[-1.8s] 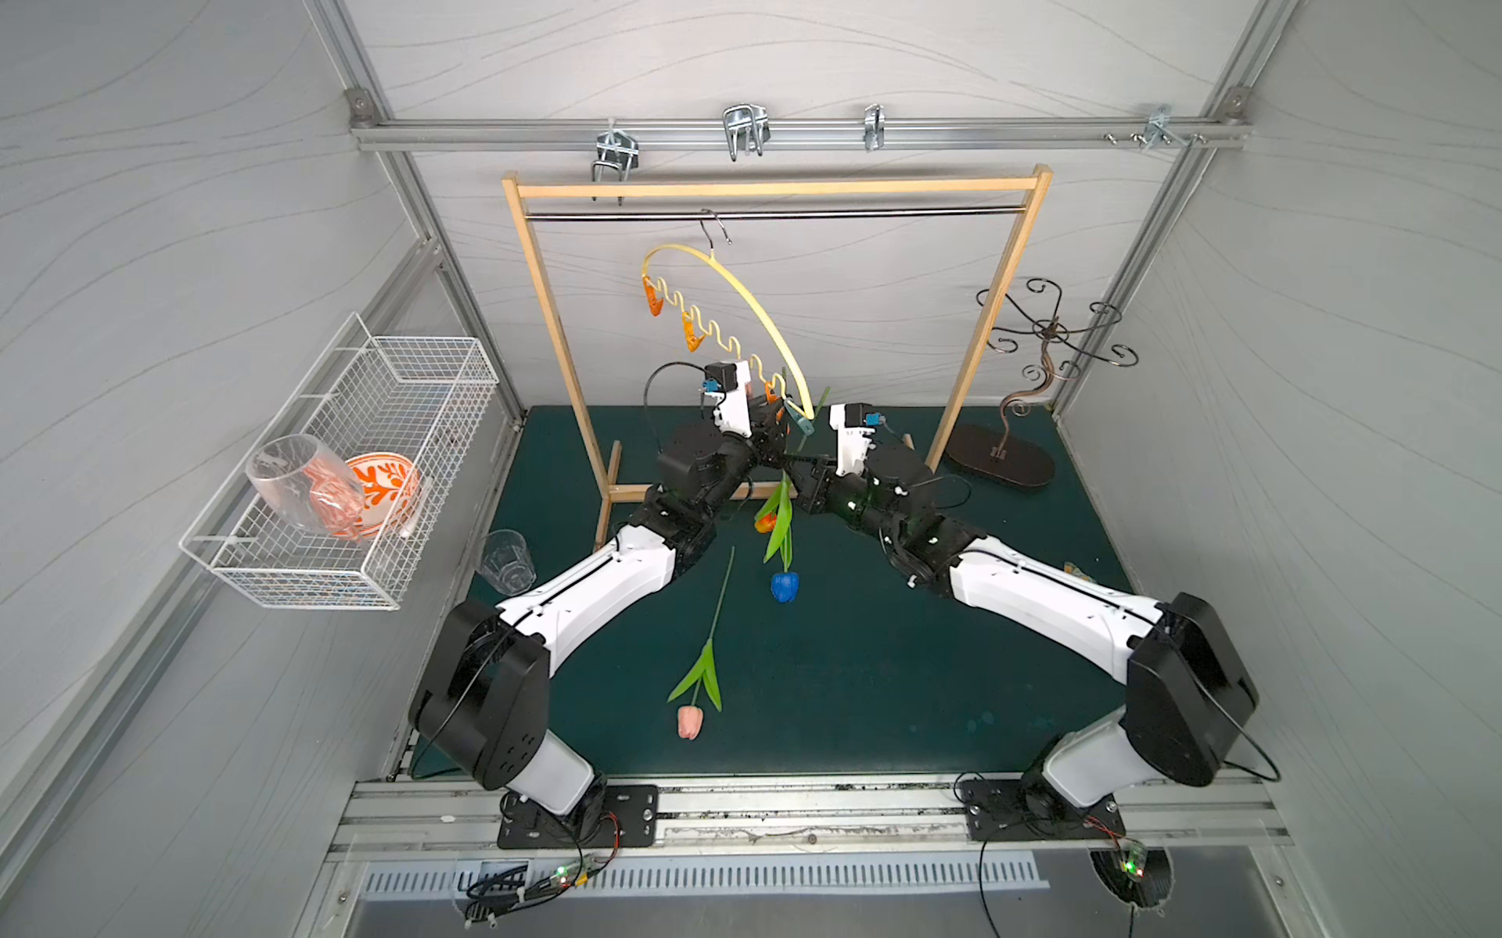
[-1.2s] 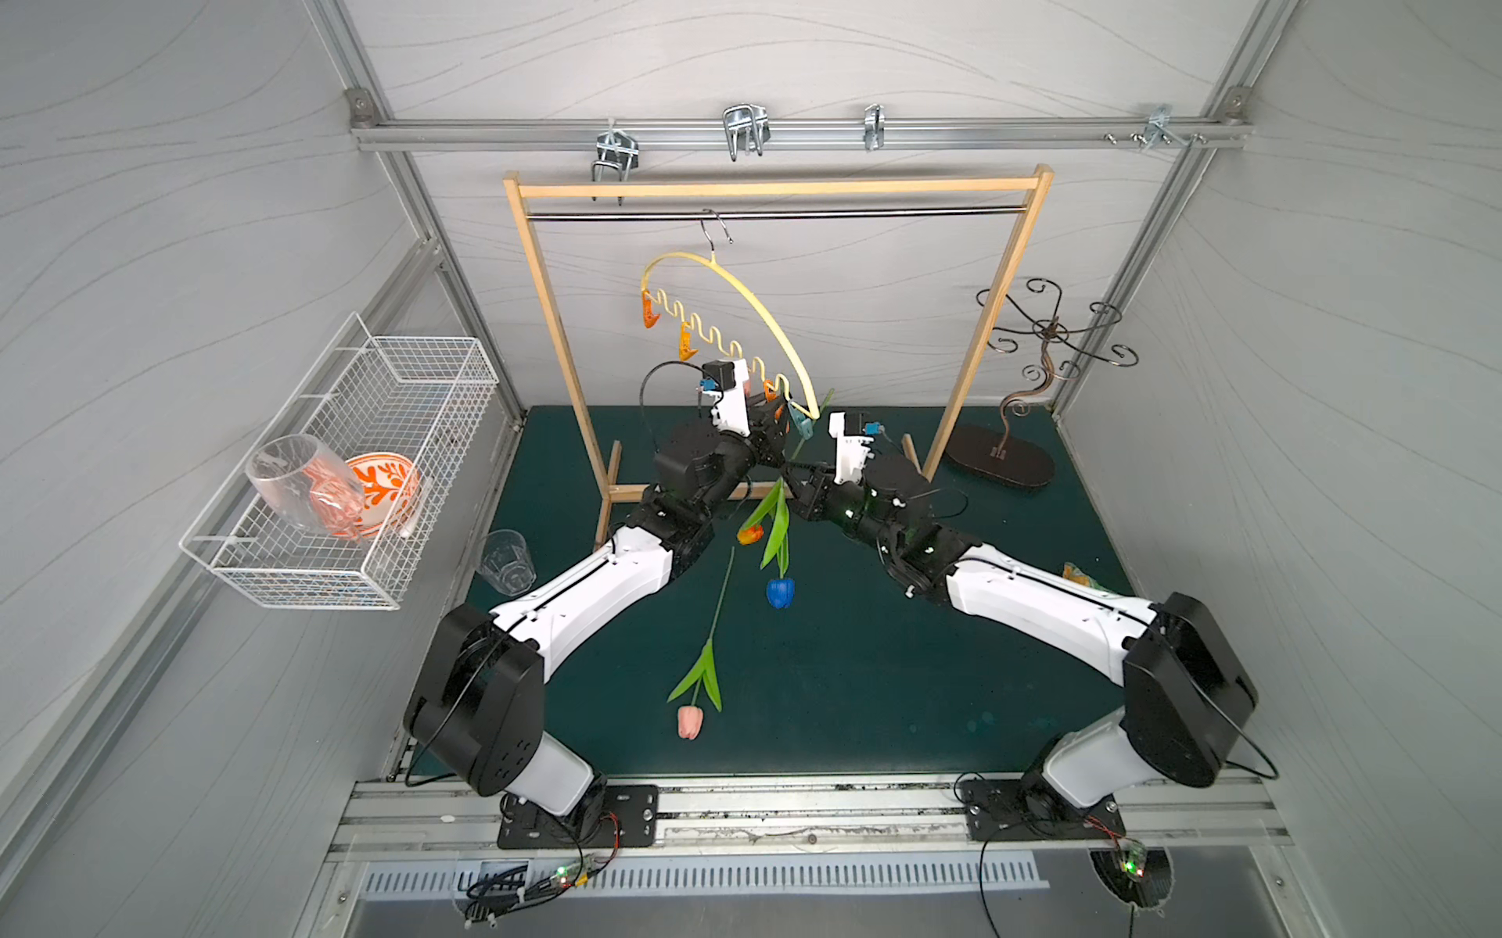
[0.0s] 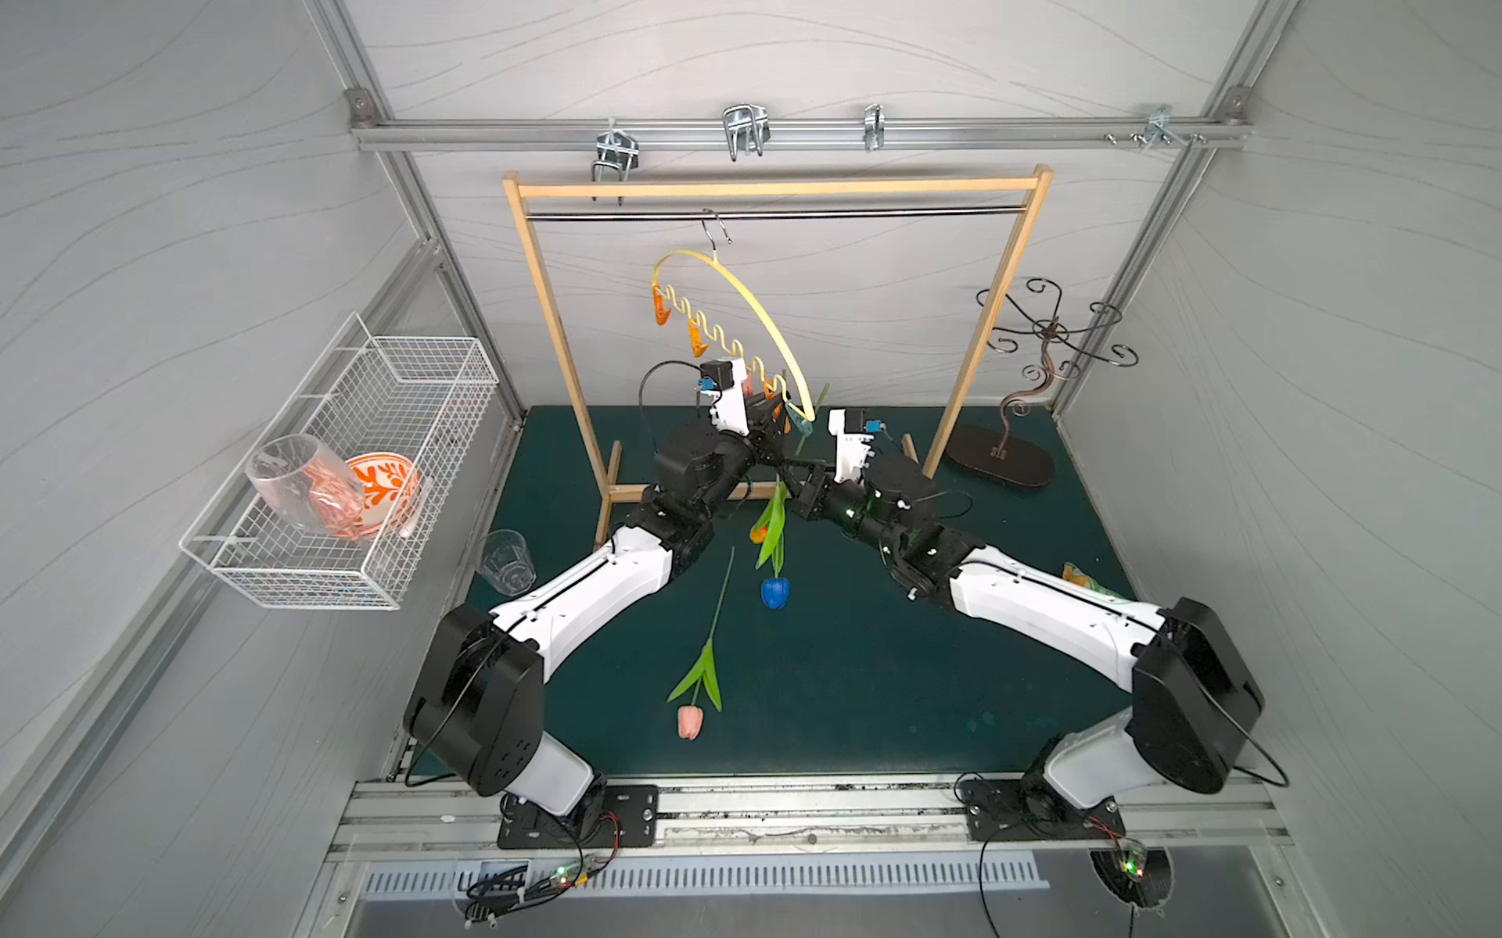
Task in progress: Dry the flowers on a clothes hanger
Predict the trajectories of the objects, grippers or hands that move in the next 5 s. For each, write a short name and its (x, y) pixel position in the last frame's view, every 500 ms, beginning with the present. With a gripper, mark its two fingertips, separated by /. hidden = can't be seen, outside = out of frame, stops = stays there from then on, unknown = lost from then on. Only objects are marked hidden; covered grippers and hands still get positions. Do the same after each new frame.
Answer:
blue tulip: (777, 525) (775, 525) hidden hidden (749, 472) stops
pink tulip: (704, 659) (704, 659) (704, 659) (704, 659) (704, 659) (704, 659) (704, 659) (704, 659) (708, 659) (720, 653) (714, 616)
left gripper: (767, 392)/(786, 396) (761, 392)/(780, 398) (763, 402)/(789, 407) (752, 428)/(779, 430) (717, 474)/(737, 475) (659, 541)/(683, 553) (639, 582)/(663, 596) stops
right gripper: (777, 467)/(779, 476) (775, 467)/(777, 476) (772, 467)/(778, 481) (775, 465)/(783, 485) (786, 461)/(791, 484) (778, 509)/(783, 534) (749, 589)/(754, 614) (692, 612)/(713, 624) (705, 620)/(718, 624) (712, 620)/(721, 623) (706, 589)/(712, 597)

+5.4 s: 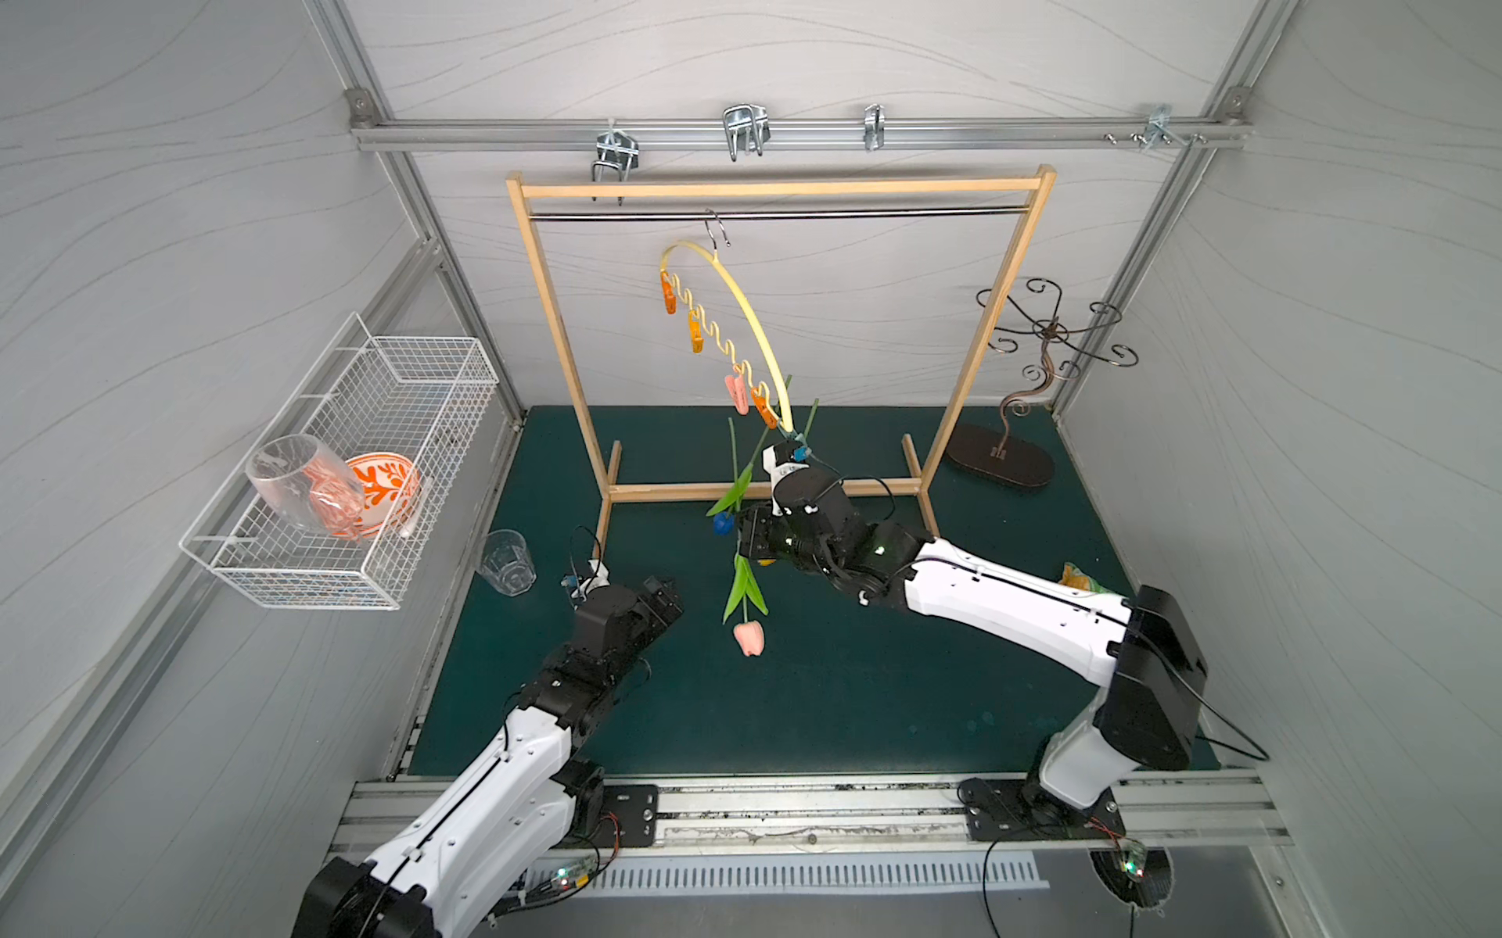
blue tulip: (744, 471) (765, 464) (784, 446) (770, 452) (766, 461) (761, 458) (751, 455) (754, 456) (763, 456) stops
pink tulip: (744, 558) (772, 542) (791, 525) (795, 520) (789, 526) (785, 533) (784, 538) (784, 529) stops
orange tulip: (784, 495) (770, 488) (826, 464) (807, 470) (797, 476) (800, 476) (797, 472) (793, 476) (799, 475) (809, 471) (794, 476)
left gripper: (657, 582)/(681, 605) (695, 462)/(716, 485) (716, 410)/(730, 436) (736, 386)/(742, 408) (731, 374)/(753, 384) (726, 369)/(751, 375) stops
right gripper: (739, 535)/(744, 544) (770, 514)/(774, 523) (789, 490)/(793, 499) (789, 483)/(794, 492) (783, 488)/(787, 498) stops

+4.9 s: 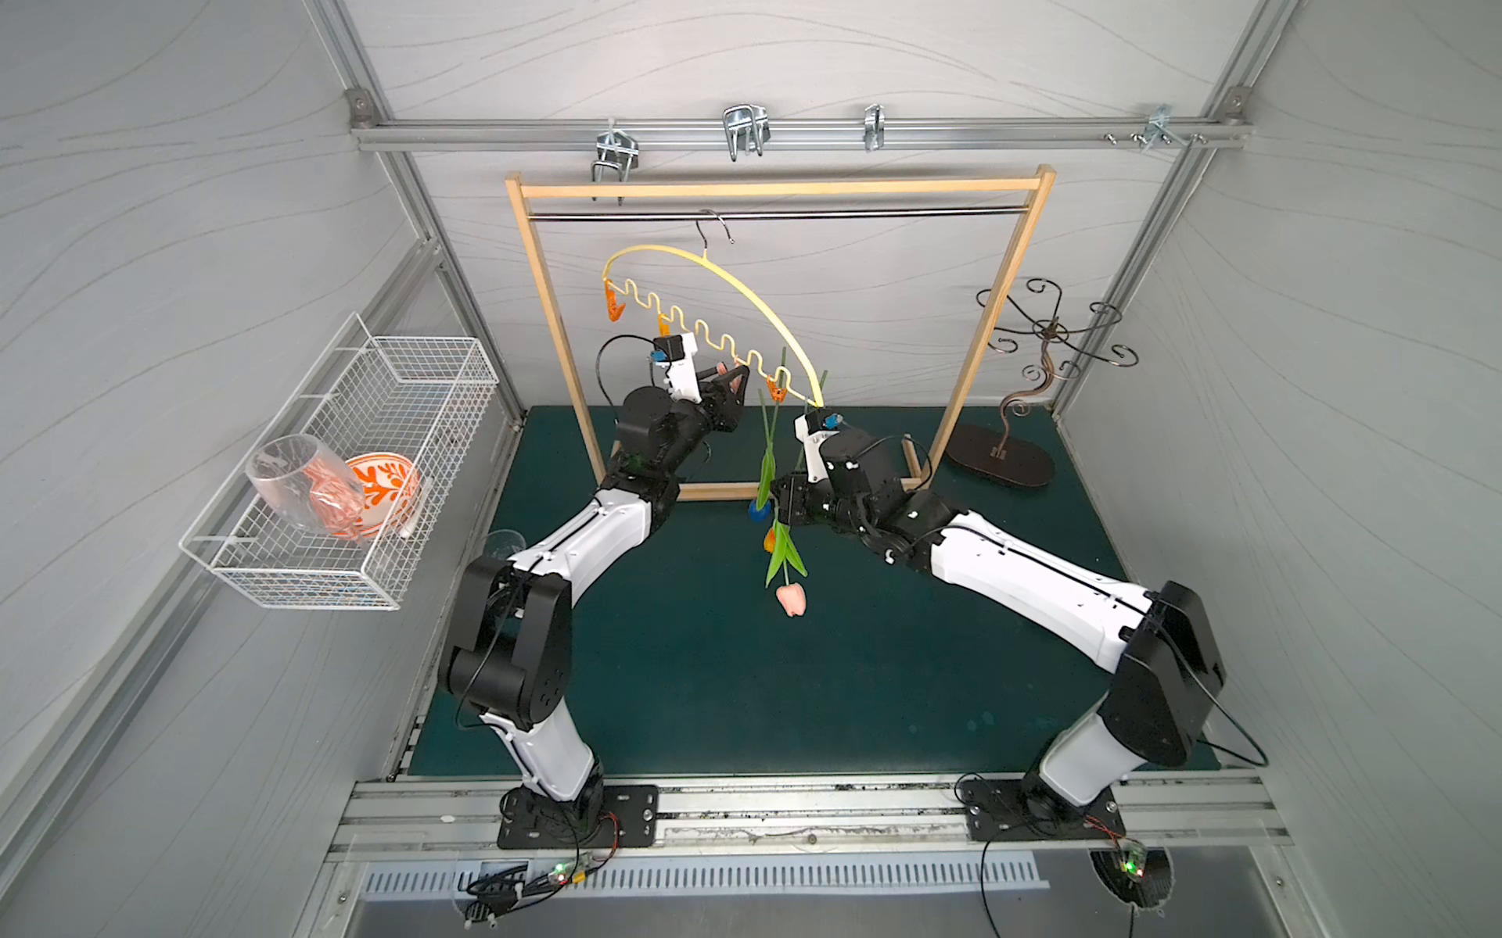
pink tulip: (784, 523) (777, 523) (765, 511) (755, 490) (751, 474) (751, 471) (749, 474) (747, 478) (744, 466) (738, 444) (755, 455)
left gripper: (723, 368)/(749, 373) (723, 368)/(744, 371) (728, 368)/(744, 373) (728, 368)/(744, 373) (728, 370)/(744, 373) (728, 371)/(744, 373) (727, 371)/(743, 374) (725, 371)/(742, 375) (717, 377)/(742, 377) (716, 392)/(738, 394) (742, 418)/(759, 429)
right gripper: (777, 488)/(781, 497) (770, 485)/(774, 495) (758, 476)/(763, 485) (750, 459)/(754, 469) (747, 443)/(751, 452) (746, 441)/(751, 450) (742, 444)/(747, 453) (738, 447)/(742, 457) (739, 454)/(750, 465) (749, 455)/(765, 465) (765, 443)/(786, 450)

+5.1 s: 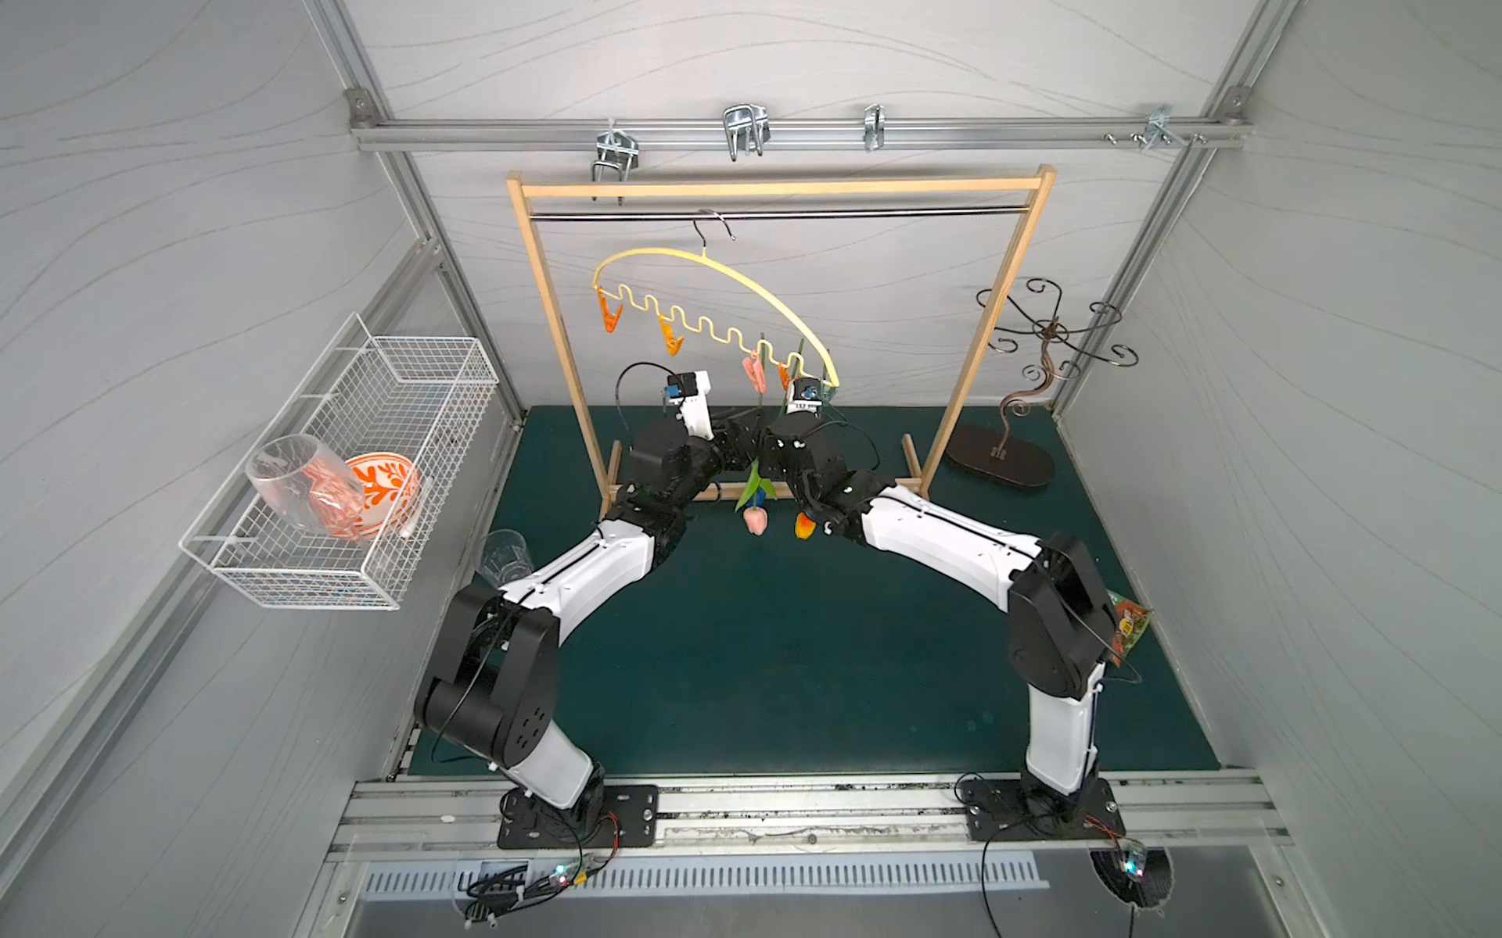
yellow clothes hanger with clips: (713, 317) (721, 320) (706, 321) (715, 320) (713, 323) (713, 322) (711, 321) (699, 317) (671, 321) (686, 328) (689, 338)
blue tulip: (774, 446) (784, 434) (760, 448) (778, 435) (773, 447) (766, 444) (767, 434) (749, 417) (725, 429) (732, 461) (718, 473)
pink tulip: (758, 457) (770, 440) (735, 456) (756, 438) (756, 457) (748, 453) (753, 441) (723, 431) (690, 434) stops
orange tulip: (817, 464) (832, 449) (810, 470) (812, 465) (814, 469) (810, 471) (812, 474) (812, 469) (751, 476) (759, 486) (729, 503)
left gripper: (746, 422)/(763, 434) (740, 434)/(759, 448) (754, 431)/(775, 436) (737, 417)/(756, 424) (739, 416)/(758, 422) (735, 419)/(756, 424) (735, 410)/(756, 415) (711, 396)/(735, 399) (683, 406)/(711, 408) (665, 414)/(696, 415) (628, 445)/(661, 444)
right gripper: (767, 441)/(789, 448) (795, 456)/(814, 462) (806, 459)/(825, 464) (810, 458)/(829, 462) (809, 460)/(828, 464) (808, 460)/(826, 464) (807, 460)/(826, 464) (812, 453)/(831, 457) (798, 457)/(817, 462) (798, 459)/(817, 464) (831, 473)/(850, 480)

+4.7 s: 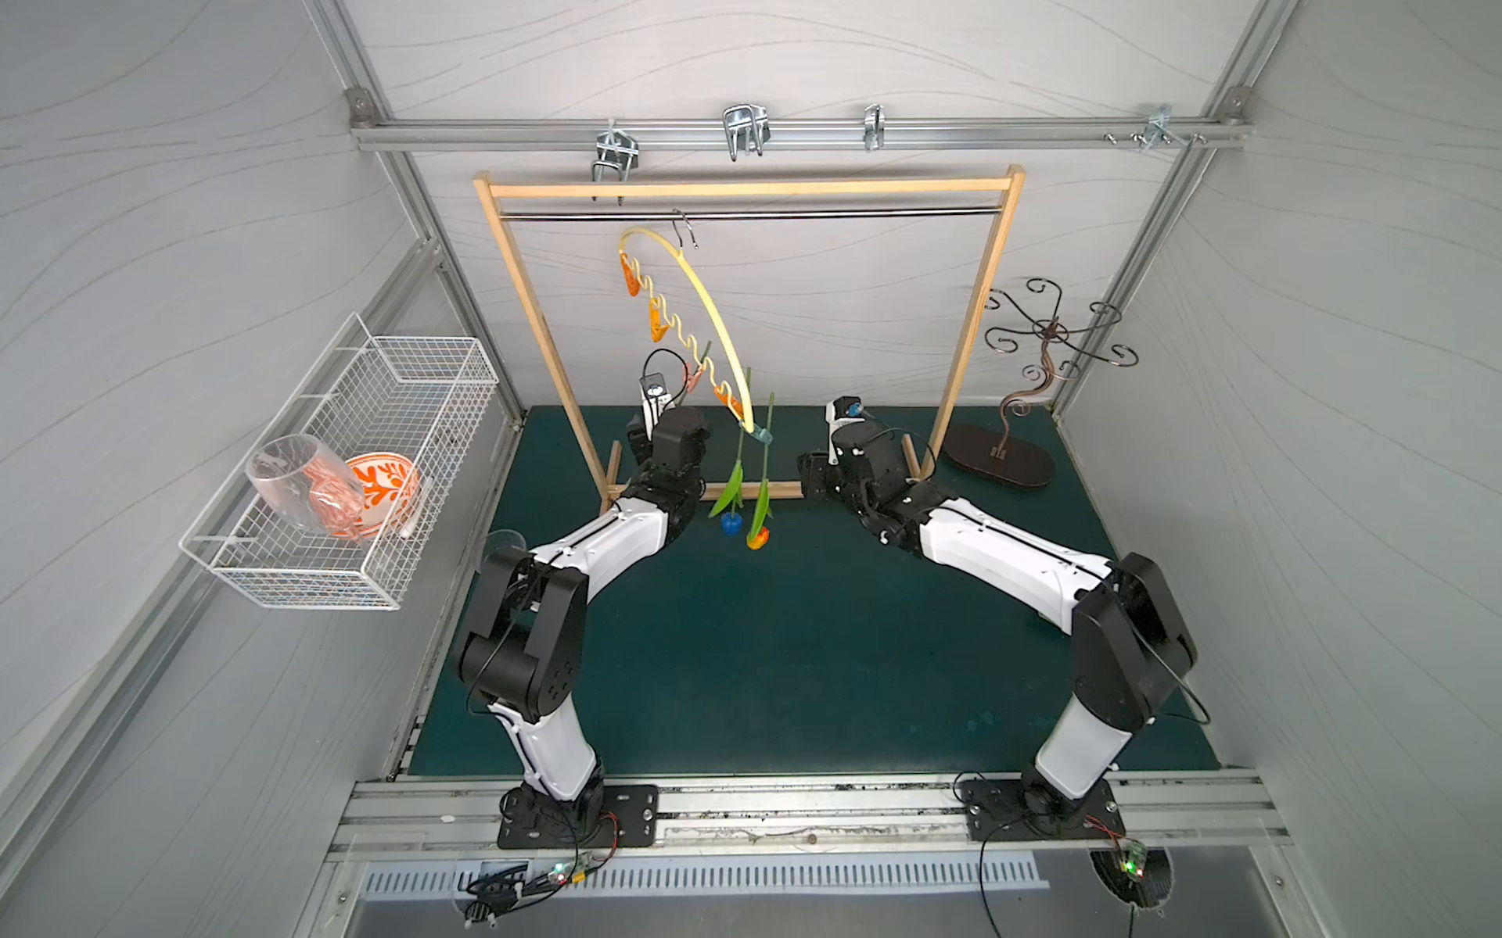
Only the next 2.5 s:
yellow clothes hanger with clips: (692, 331) (687, 342) (698, 338) (709, 332) (717, 327) (726, 322)
blue tulip: (735, 474) (706, 472) (696, 452) (690, 442) (680, 439) (671, 435)
orange tulip: (763, 490) (706, 512) (676, 496) (663, 480) (650, 469) (636, 459)
left gripper: (657, 417)/(690, 417) (609, 464)/(641, 463) (561, 562)/(594, 558) (566, 576)/(597, 575) (584, 560)/(613, 563) (602, 545)/(628, 551)
right gripper: (798, 460)/(817, 464) (853, 481)/(872, 491) (923, 539)/(945, 546) (939, 551)/(959, 560) stops

